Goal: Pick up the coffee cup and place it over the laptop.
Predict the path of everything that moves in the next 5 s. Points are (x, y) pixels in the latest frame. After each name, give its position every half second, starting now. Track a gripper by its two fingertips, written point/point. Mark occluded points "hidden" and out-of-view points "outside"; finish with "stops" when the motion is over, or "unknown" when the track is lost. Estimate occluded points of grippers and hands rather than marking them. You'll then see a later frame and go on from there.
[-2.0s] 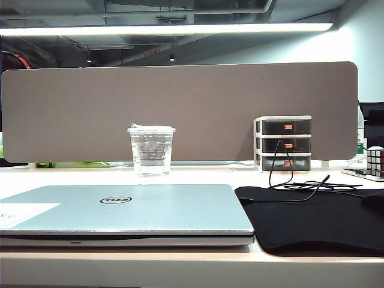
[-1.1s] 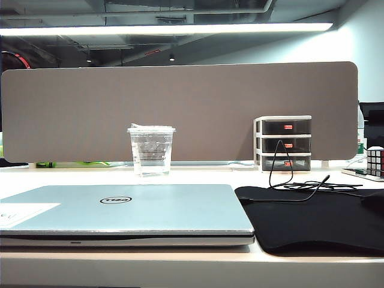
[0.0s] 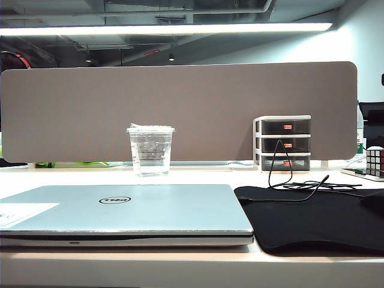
robot's left gripper: outside outside outside (31, 65)/(65, 53) (43, 79)/(77, 74) (70, 92)/(93, 93) (94, 119)/(112, 120) (113, 139)/(125, 140) (122, 145)/(131, 145) (132, 152)/(139, 150) (145, 158)/(151, 157)

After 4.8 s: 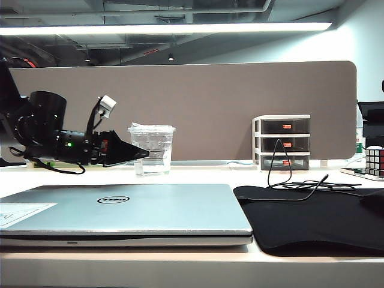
clear plastic lidded cup: (152, 150) (152, 150) (155, 150) (158, 150) (161, 149) (161, 147) (161, 142) (158, 119) (147, 103) (129, 127) (118, 147)
robot's left gripper: (141, 156)/(147, 154) (145, 160)/(151, 159) (150, 148)/(156, 147) (162, 151)/(168, 151) (162, 150)/(168, 150) (162, 146)/(168, 148) (164, 136)/(168, 135) (161, 112)/(165, 109) (152, 98)/(155, 94) (130, 119)/(135, 115) (122, 139)/(127, 137)

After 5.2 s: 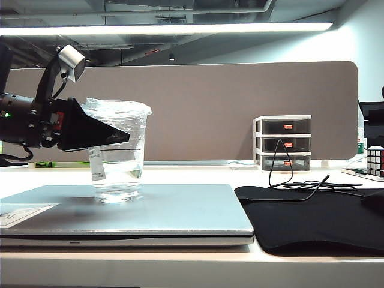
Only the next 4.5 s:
robot's left gripper: (122, 140)/(127, 138) (120, 140)/(127, 138) (103, 139)/(104, 129) (78, 134)/(77, 120) (45, 126)/(46, 124) (16, 67)/(18, 66) outside outside stops

